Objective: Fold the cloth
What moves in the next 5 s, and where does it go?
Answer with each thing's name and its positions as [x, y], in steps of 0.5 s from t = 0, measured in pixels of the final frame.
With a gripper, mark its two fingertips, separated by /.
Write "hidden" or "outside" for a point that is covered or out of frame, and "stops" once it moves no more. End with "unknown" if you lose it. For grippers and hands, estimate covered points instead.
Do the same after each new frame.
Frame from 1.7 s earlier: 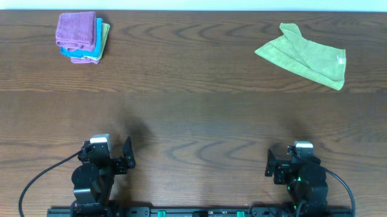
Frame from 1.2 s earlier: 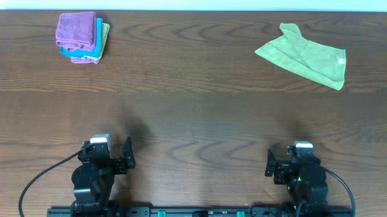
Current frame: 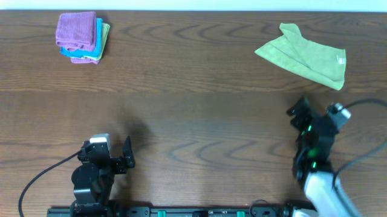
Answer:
light green cloth: [305, 58] [305, 58] [305, 58] [305, 58] [296, 53] [261, 75] [245, 93] [237, 97] [196, 116] [188, 126] [188, 123]
robot's right gripper: [303, 96]/[324, 115] [334, 63]/[350, 85] [337, 58]/[352, 79] [334, 69]/[340, 76] [321, 55]/[321, 55] [257, 40]/[257, 40] [242, 76]/[242, 76] [282, 56]/[282, 56] [173, 121]/[194, 100] [211, 101]/[211, 101] [207, 99]/[207, 99]

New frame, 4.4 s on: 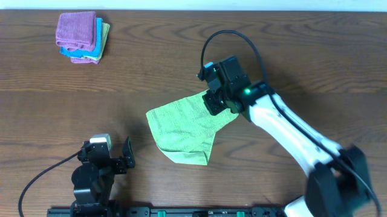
light green cloth: [188, 126] [188, 126] [187, 113] [192, 100] [200, 87] [203, 81] [202, 85] [200, 90] [199, 94] [197, 98] [197, 98]
robot's right gripper: [208, 99]/[208, 99] [208, 100]/[208, 100] [201, 82]/[201, 82] [223, 62]/[236, 61] [230, 57]/[238, 55] [206, 108]/[217, 101] [202, 114]/[212, 107] [201, 113]/[201, 113] [174, 128]/[184, 116] [225, 102]/[236, 98] [250, 92]/[265, 88]

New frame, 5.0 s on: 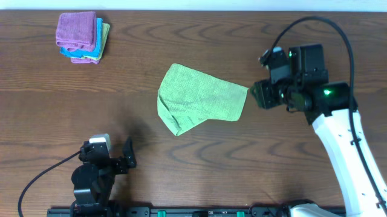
robot's left gripper: [102, 140]/[131, 138] [131, 144]/[145, 137] [148, 139]/[165, 134] [149, 102]/[174, 100] [159, 59]/[184, 62] [164, 63]/[188, 66] [171, 68]/[191, 70] [174, 69]/[188, 71] stops
robot's right gripper: [250, 92]/[265, 88] [241, 105]/[256, 101] [242, 89]/[260, 83] [255, 79]/[274, 75] [248, 78]/[265, 75] [244, 83]/[259, 81] [247, 82]/[262, 80] [248, 86]/[261, 85] [240, 95]/[251, 95] [236, 90]/[244, 90] [238, 90]/[249, 91]

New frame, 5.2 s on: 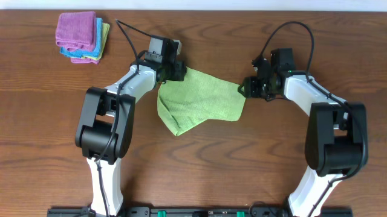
light green cloth: [197, 98] [197, 98] [196, 98] [196, 97] [196, 95] [194, 52] [195, 59] [208, 72] [212, 91] [205, 102] [210, 122]
robot's left gripper: [174, 69]/[186, 70] [175, 69]/[186, 70] [175, 69]/[186, 70] [175, 69]/[186, 70] [177, 63]/[177, 63] [171, 21]/[172, 21] [162, 30]/[163, 30] [164, 34]/[164, 34] [161, 73]/[162, 74] [162, 78]/[162, 78] [164, 105]/[164, 105]
robot's right gripper: [239, 90]/[249, 91] [238, 88]/[245, 89] [232, 88]/[241, 88] [235, 88]/[238, 88] [240, 88]/[240, 88] [244, 45]/[244, 45] [252, 42]/[252, 42] [282, 31]/[282, 31] [271, 66]/[271, 66] [257, 79]/[257, 79] [259, 100]/[259, 100]

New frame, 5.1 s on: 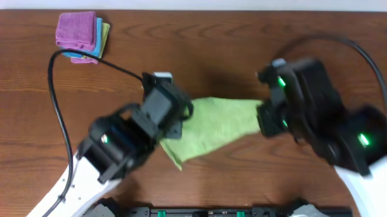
light green cloth: [212, 126] [202, 135] [188, 116] [190, 101] stops
robot's left gripper: [166, 112]/[167, 113] [157, 112]/[157, 111] [150, 88]/[151, 88] [134, 91]/[158, 83] [138, 128]/[165, 119] [147, 150]/[170, 141] [156, 146]/[174, 137] [161, 146]/[170, 141] [165, 144]/[166, 144] [161, 126]/[161, 126] [153, 110]/[153, 110]
robot's right gripper: [264, 110]/[264, 110] [247, 110]/[247, 110] [229, 77]/[229, 77] [217, 76]/[244, 71] [234, 103]/[253, 99] [230, 125]/[247, 121] [227, 126]/[242, 123] [230, 131]/[238, 129] [233, 132]/[233, 132] [238, 122]/[238, 122] [235, 106]/[235, 106]

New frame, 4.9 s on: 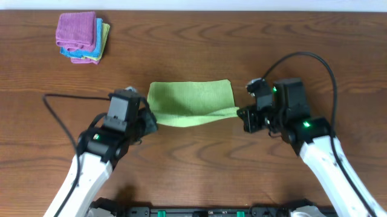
light green cloth: [192, 103] [191, 98] [190, 93] [190, 97] [190, 97] [190, 97] [190, 97] [190, 97] [195, 97] [226, 94] [218, 96]
robot's left gripper: [151, 117]/[151, 117] [149, 86]/[149, 86] [154, 81]/[154, 81] [150, 107]/[153, 104] [151, 83]/[151, 83] [155, 94]/[156, 94] [156, 99]/[156, 99] [156, 99]/[156, 99] [156, 99]/[156, 99] [140, 63]/[141, 63] [130, 64]/[131, 64]
robot's right gripper: [237, 111]/[237, 111] [230, 84]/[230, 84] [231, 80]/[231, 80] [231, 95]/[236, 95] [230, 81]/[230, 81] [225, 88]/[225, 88] [235, 82]/[252, 84] [226, 93]/[238, 96] [223, 98]/[226, 99] [259, 90]/[259, 90] [216, 93]/[216, 93]

